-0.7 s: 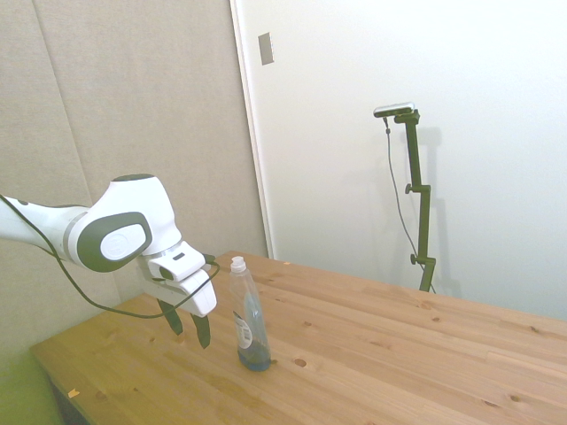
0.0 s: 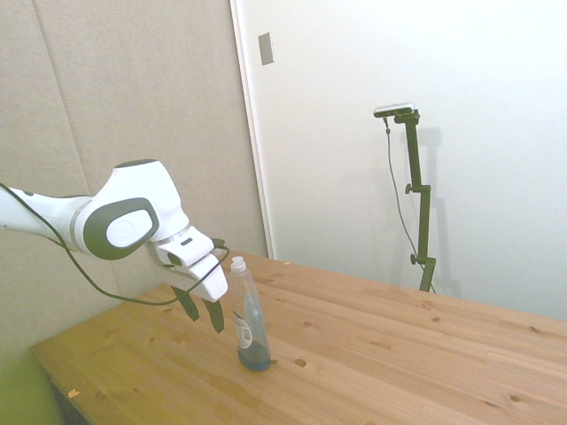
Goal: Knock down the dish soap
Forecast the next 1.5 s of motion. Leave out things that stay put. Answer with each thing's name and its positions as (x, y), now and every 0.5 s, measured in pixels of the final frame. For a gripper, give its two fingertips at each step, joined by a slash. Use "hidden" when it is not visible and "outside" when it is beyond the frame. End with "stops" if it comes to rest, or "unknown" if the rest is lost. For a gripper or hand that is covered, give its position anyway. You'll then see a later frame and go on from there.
clear bottle of blue dish soap: (250, 319) (252, 317) (271, 317) (297, 320)
gripper: (218, 326)/(196, 315) (228, 311)/(214, 305) (254, 294)/(250, 292) (295, 281)/(295, 281)

